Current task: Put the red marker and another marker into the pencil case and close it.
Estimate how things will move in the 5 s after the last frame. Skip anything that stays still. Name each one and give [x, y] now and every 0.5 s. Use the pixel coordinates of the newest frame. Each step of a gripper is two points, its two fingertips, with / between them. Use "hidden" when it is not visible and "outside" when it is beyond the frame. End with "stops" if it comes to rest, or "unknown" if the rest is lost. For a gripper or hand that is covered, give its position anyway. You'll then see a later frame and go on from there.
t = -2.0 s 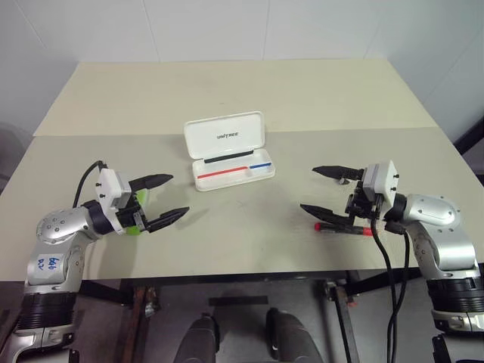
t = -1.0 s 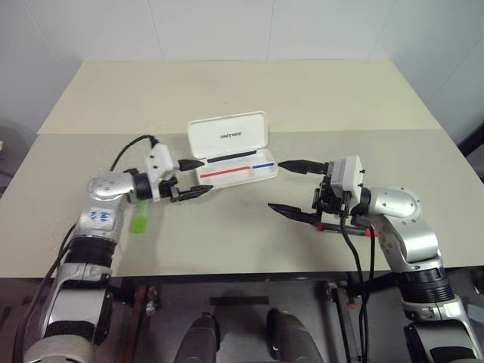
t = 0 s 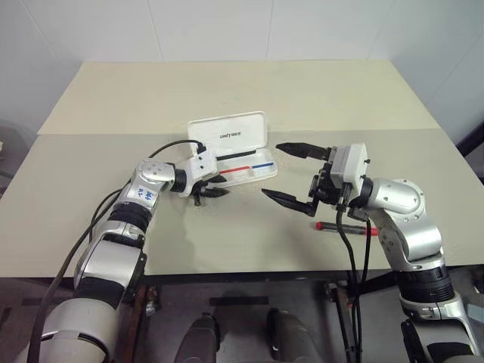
white pencil case: [232, 150] [233, 157] [237, 178] [237, 187] [237, 187] [235, 187] [233, 187] stops
red and black marker: [346, 228] [346, 228] [346, 228] [346, 228] [346, 228] [345, 228] [343, 226] [336, 230] [295, 209] [245, 195] [235, 196]
left gripper: [227, 180]/[230, 191] [225, 187]/[228, 194] [223, 211]/[225, 217] [225, 220]/[227, 232] [228, 211]/[229, 239] [220, 191]/[224, 223] [179, 194]/[181, 224] [179, 191]/[181, 222] [175, 192]/[178, 222] [166, 195]/[170, 223] [162, 195]/[168, 223]
right gripper: [275, 146]/[262, 190] [276, 143]/[263, 188] [284, 162]/[272, 203] [294, 175]/[284, 214] [302, 184]/[294, 221] [324, 206]/[318, 238] [336, 215]/[334, 245] [330, 224]/[327, 234] [287, 202]/[286, 213] [240, 189]/[239, 200] [227, 185]/[227, 205]

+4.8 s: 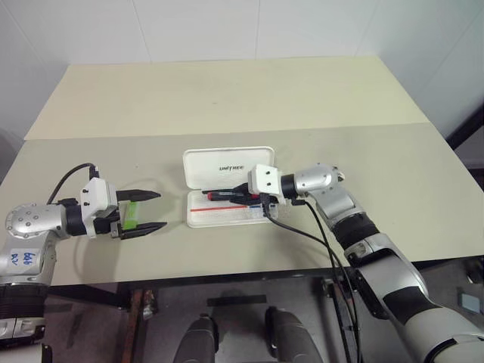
green highlighter: [132, 215] [131, 216] [131, 216] [134, 216] [139, 212] [141, 200] [143, 187] [168, 183] [202, 199] [237, 216] [228, 212]
left gripper: [161, 195]/[167, 223] [163, 196]/[169, 224] [150, 198]/[165, 222] [123, 206]/[150, 215] [121, 218]/[149, 218] [128, 209]/[149, 208] [134, 195]/[148, 196] [157, 187]/[167, 193] [191, 198]/[195, 208] [225, 208]/[223, 222] [216, 205]/[216, 218]
right gripper: [231, 191]/[229, 200] [222, 177]/[223, 211] [250, 190]/[251, 232] [282, 190]/[282, 229] [291, 188]/[290, 227] [291, 188]/[289, 227] [289, 188]/[287, 226] [297, 190]/[293, 227] [309, 192]/[301, 229] [321, 194]/[309, 231] [319, 193]/[307, 230]

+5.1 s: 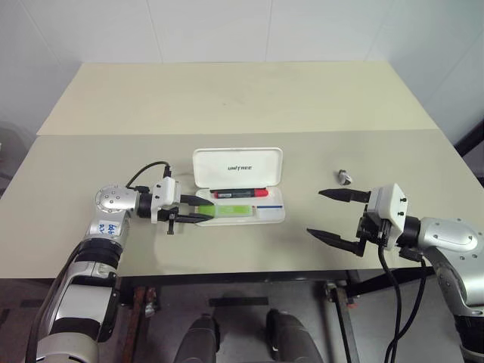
white pencil case: [238, 187] [238, 187] [238, 187] [234, 187] [229, 188] [228, 188] [230, 188] stops
green highlighter: [225, 211] [223, 215] [223, 215] [220, 215] [215, 216] [214, 216] [216, 216] stops
small grey and white eraser: [344, 177] [344, 177] [343, 177] [340, 176] [335, 174] [302, 174] [273, 196] [267, 204] [266, 211] stops
left gripper: [214, 204]/[214, 217] [216, 197]/[216, 231] [216, 181]/[218, 217] [193, 166]/[203, 202] [182, 161]/[195, 197] [180, 162]/[194, 198] [184, 171]/[195, 207] [184, 174]/[195, 209] [184, 172]/[195, 208] [186, 184]/[190, 200] [186, 181]/[186, 184]
right gripper: [318, 192]/[306, 229] [318, 192]/[306, 229] [335, 178]/[312, 197] [343, 175]/[322, 177] [339, 170]/[329, 171] [300, 169]/[296, 176] [269, 191]/[267, 201] [260, 200]/[261, 211] [259, 185]/[261, 213] [295, 179]/[293, 214] [305, 179]/[300, 214]

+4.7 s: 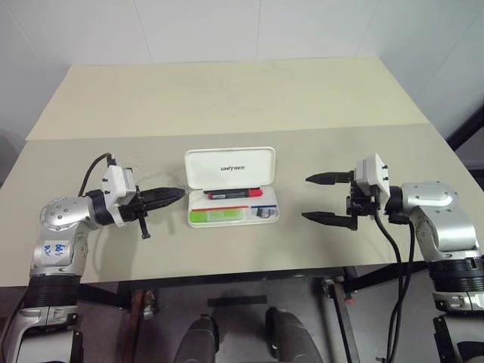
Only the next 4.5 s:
white pencil case: [231, 188] [234, 187] [237, 187] [240, 193] [243, 202] [245, 207] stops
small grey and white eraser: [265, 213] [268, 213] [271, 213] [272, 214] [274, 215] [275, 216] hidden hidden hidden hidden
left gripper: [185, 190]/[185, 194] [187, 174]/[188, 178] [190, 159]/[191, 162] [198, 175]/[199, 177] [209, 189]/[210, 191] [226, 202]/[227, 205] [232, 205]/[233, 208] [220, 196]/[222, 201] [178, 187]/[187, 204] [173, 185]/[191, 212]
right gripper: [306, 179]/[301, 214] [305, 178]/[299, 214] [304, 178]/[298, 213] [304, 178]/[296, 212] [303, 178]/[294, 212] [302, 178]/[291, 212] [299, 181]/[286, 215] [299, 185]/[286, 218] [303, 184]/[290, 215] [307, 173]/[294, 205]

